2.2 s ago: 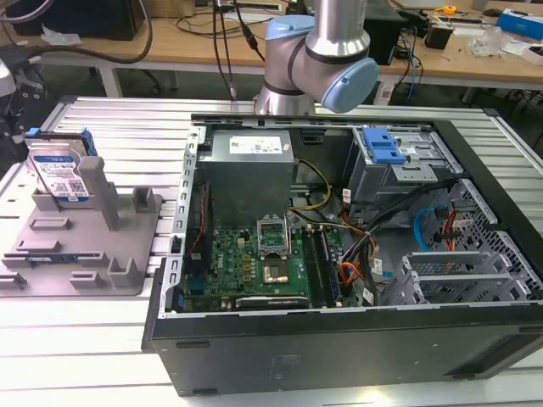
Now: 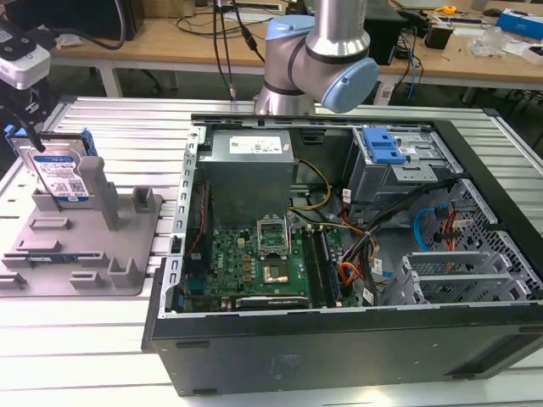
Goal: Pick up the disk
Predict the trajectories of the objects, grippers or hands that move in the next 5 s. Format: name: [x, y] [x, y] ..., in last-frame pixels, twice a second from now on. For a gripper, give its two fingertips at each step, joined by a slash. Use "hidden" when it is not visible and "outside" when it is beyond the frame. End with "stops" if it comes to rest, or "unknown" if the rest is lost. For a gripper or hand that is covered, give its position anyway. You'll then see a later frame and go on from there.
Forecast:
gripper: [42, 150]/[39, 136] [41, 150]/[38, 135] [39, 149]/[36, 135] [37, 148]/[33, 134] [34, 147]/[32, 134] [32, 146]/[32, 135] [29, 144]/[32, 135] [27, 143]/[32, 135] [24, 143]/[33, 135] [20, 145]/[34, 132] [19, 144]/[35, 129]

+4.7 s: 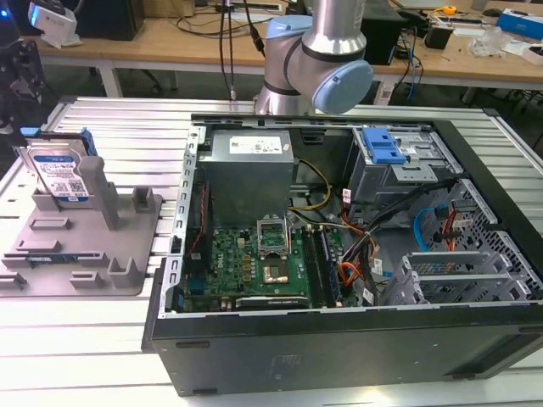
gripper: [19, 146]/[34, 131] [20, 143]/[35, 128] [20, 140]/[36, 125] [17, 138]/[33, 124] [15, 137]/[31, 123] [14, 136]/[30, 123] [14, 137]/[30, 124] [15, 139]/[30, 125] [17, 141]/[30, 127] [19, 143]/[30, 130] [21, 145]/[31, 132]

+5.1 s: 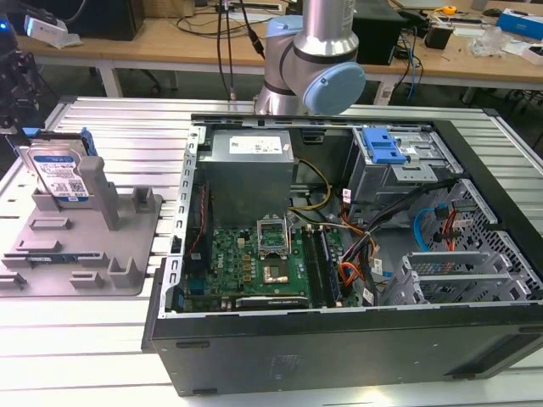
gripper: [21, 146]/[31, 132] [22, 148]/[31, 135] [24, 149]/[31, 137] [25, 150]/[31, 138] [26, 152]/[32, 139] [26, 153]/[32, 141] [27, 155]/[33, 142] [28, 155]/[35, 143] stops

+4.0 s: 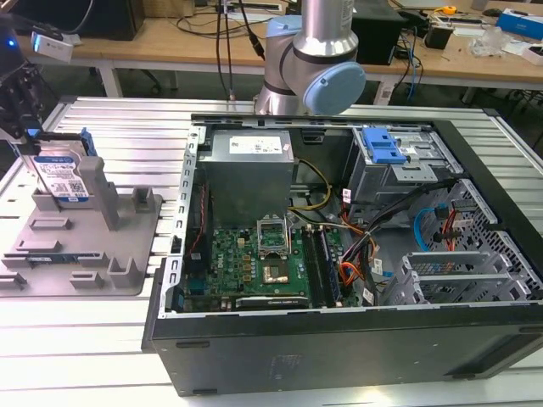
hard disk in blue caddy: [61, 169] [61, 169] [61, 169] [61, 169] [61, 169] [61, 169] [61, 169] [61, 169] [61, 168] [59, 163] [55, 154]
gripper: [31, 155]/[36, 144] [31, 156]/[36, 145] [32, 157]/[37, 146] [32, 158]/[37, 147] [33, 158]/[38, 147] [33, 159]/[38, 148] [33, 159]/[38, 148] [33, 159]/[38, 148] [32, 158]/[37, 147] [29, 153]/[34, 142] [24, 142]/[29, 131]

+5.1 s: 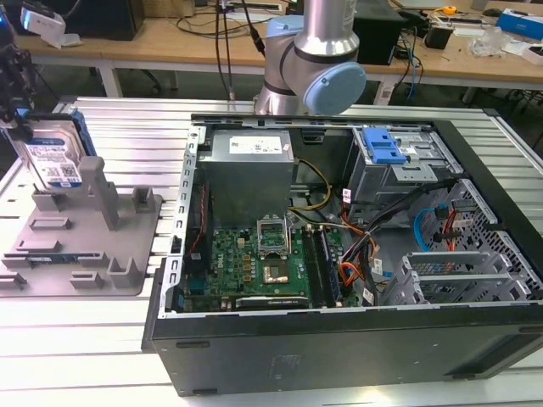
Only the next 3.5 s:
hard disk in blue caddy: [54, 153] [51, 144] [48, 135] [45, 126] [41, 114] [35, 99] [30, 84] [25, 72]
gripper: [23, 140]/[28, 129] [18, 129]/[24, 119] [13, 119]/[19, 108] [8, 108]/[15, 98] [5, 102]/[12, 92] outside outside outside

